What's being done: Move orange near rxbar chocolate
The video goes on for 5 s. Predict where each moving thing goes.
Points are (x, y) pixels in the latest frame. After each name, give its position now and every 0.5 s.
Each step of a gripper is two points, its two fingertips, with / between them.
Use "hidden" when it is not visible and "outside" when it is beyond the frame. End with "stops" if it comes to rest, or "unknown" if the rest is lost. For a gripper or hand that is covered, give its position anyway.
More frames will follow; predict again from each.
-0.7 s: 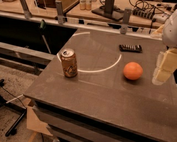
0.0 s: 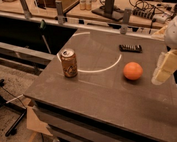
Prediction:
orange: (133, 71) (133, 71) (133, 71) (133, 71) (133, 71) (133, 71) (133, 71) (135, 68) (142, 57) (153, 46) (159, 42)
robot gripper: (155, 82)/(153, 36) (156, 83)/(156, 41) (157, 83)/(160, 45) (155, 84)/(160, 49) (146, 85)/(150, 53) (138, 85)/(140, 57) (132, 82)/(134, 62) (131, 76)/(133, 61) (137, 65)/(140, 50) (146, 54)/(151, 39) (151, 48)/(157, 36)

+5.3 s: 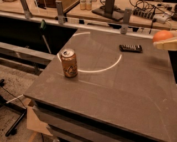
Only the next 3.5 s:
orange: (163, 39) (159, 42) (156, 46) (154, 48) (152, 49) (150, 50) (149, 50) (149, 50)
robot gripper: (155, 44)/(160, 34) (151, 46)/(157, 37) (149, 50)/(154, 41) (147, 53)/(153, 44) (145, 57)/(152, 47) (145, 60)/(156, 50) (151, 65)/(168, 55) (155, 67)/(176, 57)

